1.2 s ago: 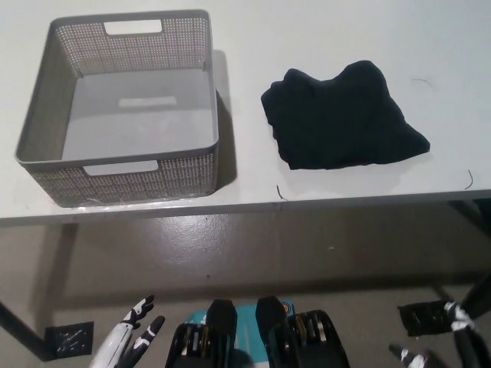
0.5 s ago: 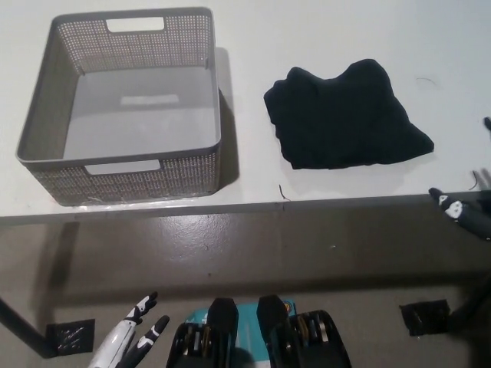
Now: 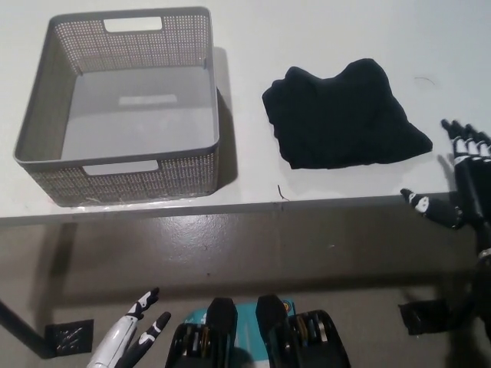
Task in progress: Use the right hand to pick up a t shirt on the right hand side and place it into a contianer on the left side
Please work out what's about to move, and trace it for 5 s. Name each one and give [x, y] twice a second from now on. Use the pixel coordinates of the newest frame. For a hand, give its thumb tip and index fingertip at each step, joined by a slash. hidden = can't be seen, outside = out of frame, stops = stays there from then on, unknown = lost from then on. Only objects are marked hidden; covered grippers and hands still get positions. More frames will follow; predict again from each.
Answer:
black t-shirt: [341, 120] [341, 120] [341, 120] [341, 120] [341, 120] [341, 120] [341, 120] [341, 119] [344, 110] [316, 58] [225, 17]
left robot hand: [168, 314]/[157, 290] [170, 316]/[159, 291] [171, 316]/[160, 291] [171, 317]/[160, 292] [173, 317]/[161, 291] [176, 311]/[165, 283] [180, 307]/[168, 279] [181, 306]/[171, 276] [182, 306]/[172, 277] [187, 309]/[176, 280] [199, 312]/[190, 282]
right robot hand: [402, 191]/[443, 122] [374, 205]/[405, 134] [364, 197]/[391, 126] [360, 185]/[384, 112] [353, 173]/[375, 97] [344, 168]/[366, 94] [344, 167]/[361, 102] [353, 155]/[358, 101] [360, 116]/[365, 67] [338, 43]/[347, 16] [253, 1]/[261, 0]

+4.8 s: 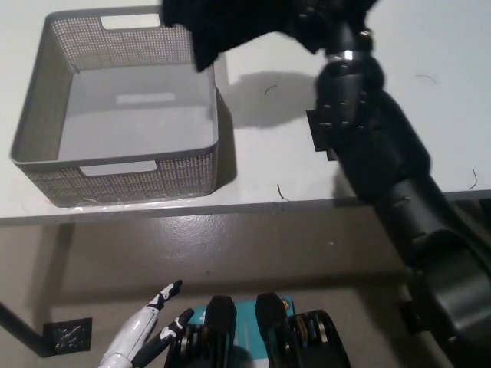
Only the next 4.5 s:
black t-shirt: [265, 2] [165, 40] [133, 91] [140, 110] stops
left robot hand: [192, 311]/[181, 281] [209, 314]/[202, 282] [223, 317]/[218, 282] [224, 318]/[219, 285] [220, 320]/[216, 287] [210, 329]/[205, 297] [191, 342]/[185, 312] [184, 340]/[175, 314] [181, 338]/[173, 311] [179, 337]/[172, 309]
right robot hand: [301, 0]/[311, 0] [182, 3]/[186, 0] [129, 48]/[137, 8] [108, 105]/[118, 37] [128, 111]/[129, 21] [260, 180]/[257, 87] [397, 334]/[418, 261] [432, 366]/[461, 354] [422, 366]/[448, 343] [404, 366]/[426, 326]

